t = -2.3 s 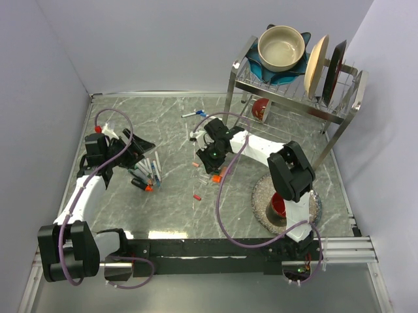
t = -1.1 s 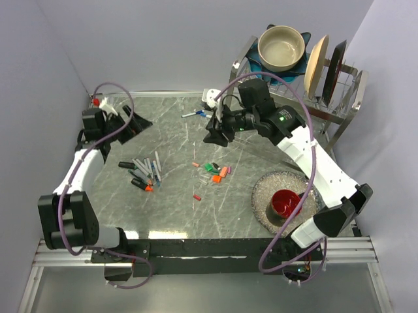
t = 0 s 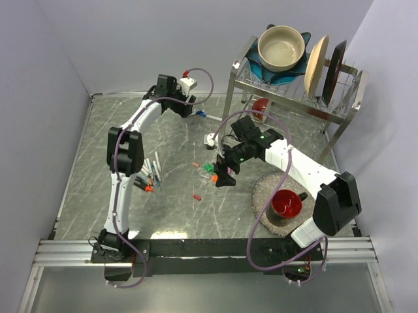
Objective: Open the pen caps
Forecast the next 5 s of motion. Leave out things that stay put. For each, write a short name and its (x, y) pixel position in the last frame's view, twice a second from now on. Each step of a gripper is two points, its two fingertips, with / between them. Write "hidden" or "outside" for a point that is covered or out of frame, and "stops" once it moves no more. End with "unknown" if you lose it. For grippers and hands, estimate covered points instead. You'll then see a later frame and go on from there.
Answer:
white pen with blue cap: (192, 114) (191, 114) (191, 114) (188, 116) (182, 127) (188, 144) (195, 161) (195, 177) (195, 181) (194, 178) (193, 171)
dark blue pen cap: (199, 112) (198, 112) (197, 111) (195, 112) (187, 122) (194, 137) (201, 154) (202, 168) hidden hidden hidden
robot's left gripper: (181, 104)/(191, 113) (187, 109)/(193, 115) (188, 114)/(190, 117) (185, 119)/(186, 120) (177, 129)/(178, 130) (181, 144)/(182, 144) (192, 163)/(193, 162) (192, 181)/(193, 181) (193, 183)/(193, 183) (187, 175)/(192, 176) (164, 149)/(176, 150)
robot's right gripper: (216, 185)/(217, 166) (217, 186)/(217, 168) (217, 187)/(217, 168) (218, 186)/(218, 167) (217, 184)/(218, 164) (220, 186)/(220, 166) (214, 174)/(215, 152) (211, 178)/(203, 157) (209, 180)/(204, 171) (207, 177)/(206, 175) (207, 170)/(207, 168)

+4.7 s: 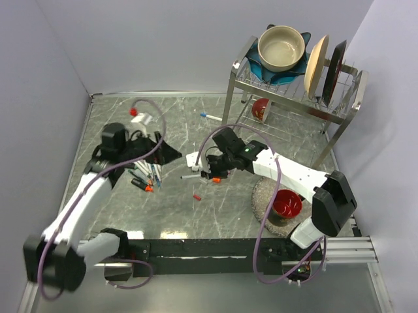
white pen with blue cap: (193, 176) (192, 167) (191, 165) (188, 161) (181, 155) (161, 146) (143, 148) (145, 168) (148, 174) stops
dark blue pen cap: hidden (201, 169) (201, 169) (199, 167) (197, 166) (195, 166) (201, 171) hidden hidden hidden (212, 177)
robot's left gripper: (169, 151)/(181, 154) (169, 157)/(178, 154) (179, 157)/(186, 152) (185, 159)/(191, 154) (188, 155)/(190, 152) (170, 144)/(170, 143) (143, 144)/(144, 143) (146, 162)/(147, 162) (147, 166)/(150, 164) (149, 166)/(151, 164) (148, 159)/(160, 152)
robot's right gripper: (206, 177)/(206, 174) (203, 173)/(203, 171) (201, 175)/(201, 173) (199, 171)/(199, 169) (198, 171)/(198, 169) (194, 169)/(195, 168) (204, 174)/(205, 173) (211, 178)/(212, 176) (211, 179)/(214, 175) (210, 176)/(213, 170) (210, 175)/(213, 167)

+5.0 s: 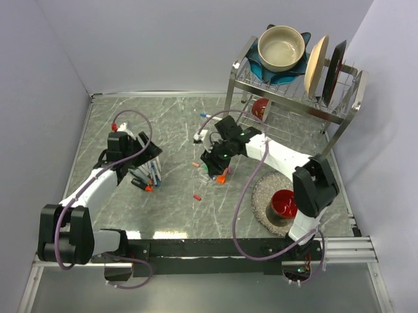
white pen with light blue cap: (213, 117) (213, 117) (213, 117) hidden hidden hidden hidden hidden hidden hidden (217, 103)
robot's left gripper: (148, 157)/(161, 150) (159, 132)/(174, 124) (155, 125)/(170, 113) (118, 127)/(138, 117) (113, 140)/(134, 130) stops
robot's right gripper: (210, 174)/(213, 166) (213, 173)/(219, 155) (206, 141)/(214, 122) (199, 131)/(203, 115) (208, 111)/(208, 111) (215, 110)/(215, 110) (216, 111)/(216, 111) (214, 113)/(214, 113) (214, 117)/(214, 116) (211, 122)/(211, 122) (191, 112)/(191, 111)

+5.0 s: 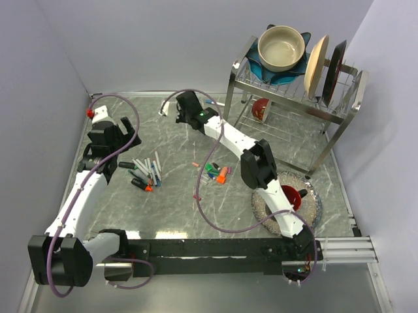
robot's left gripper: (115, 142)/(136, 133) (115, 141)/(136, 133) (116, 140)/(138, 133) (119, 140)/(140, 133) (119, 140)/(141, 133) (120, 139)/(141, 133) (132, 136)/(152, 133) (144, 128)/(162, 130) (145, 129)/(163, 132) (145, 132)/(162, 136) (145, 133)/(163, 137)
robot's right gripper: (193, 112)/(193, 111) (198, 114)/(198, 113) (200, 116)/(201, 115) (199, 115)/(200, 113) (196, 124)/(197, 122) (193, 127)/(194, 125) (206, 145)/(206, 142) (232, 153)/(234, 147) (245, 146)/(257, 127) (254, 127)/(260, 121) (252, 114)/(258, 109)

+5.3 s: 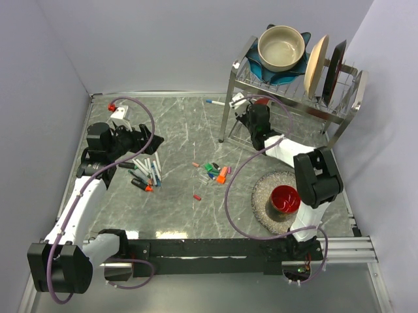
robot's left gripper: (145, 134)/(163, 138) (145, 134)/(163, 139) (146, 135)/(163, 139) (151, 127)/(167, 122) (183, 105)/(185, 103) (200, 87)/(200, 87) (206, 89)/(206, 89) (203, 93)/(203, 93) (202, 93)/(202, 93) (202, 98)/(203, 98) (202, 101)/(203, 101)
robot's right gripper: (250, 115)/(255, 111) (248, 114)/(252, 112) (249, 116)/(253, 114) (249, 126)/(255, 122) (244, 146)/(245, 144) (242, 156)/(243, 154) (242, 156)/(243, 155) (240, 158)/(241, 157) stops

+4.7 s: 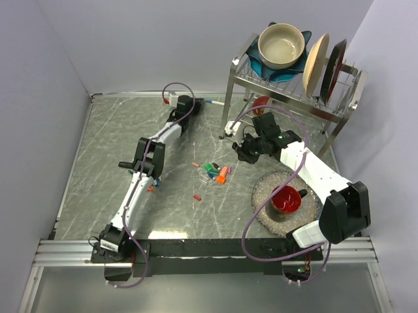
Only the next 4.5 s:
robot's left gripper: (203, 100)/(203, 100) (202, 102)/(203, 101) (204, 102)/(204, 101) (204, 102)/(205, 101) (205, 102)/(206, 101) (207, 103)/(208, 102) (209, 104)/(209, 103) (208, 105)/(208, 105) (203, 110)/(204, 107) (188, 94)/(194, 87)

